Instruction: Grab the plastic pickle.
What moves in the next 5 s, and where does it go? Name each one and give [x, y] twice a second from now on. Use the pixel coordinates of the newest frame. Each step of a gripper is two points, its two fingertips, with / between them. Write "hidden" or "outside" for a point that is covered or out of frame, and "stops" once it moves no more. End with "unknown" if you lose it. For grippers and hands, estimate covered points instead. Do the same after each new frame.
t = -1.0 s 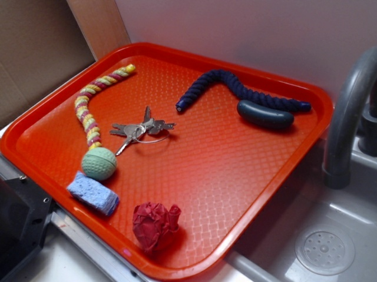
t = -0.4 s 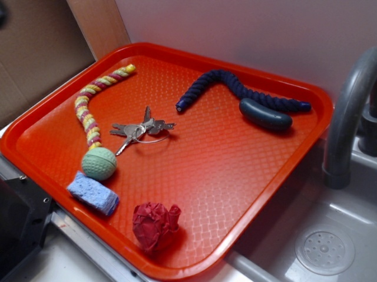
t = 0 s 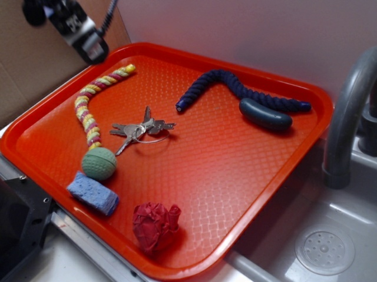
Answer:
dark green plastic pickle: [265, 115] [265, 115] [265, 115] [265, 115] [265, 115] [279, 112] [280, 112] [280, 114] [277, 120] [263, 122] [217, 119]
robot's right gripper: [89, 23]/[111, 42] [112, 69]/[154, 62] [105, 72]/[151, 53] [159, 89]/[208, 76] [209, 108]/[256, 91] [233, 119]/[282, 103] [241, 120]/[290, 99] [253, 115]/[301, 92] [268, 121]/[316, 103] [255, 132]/[298, 128] [220, 121]/[253, 120]

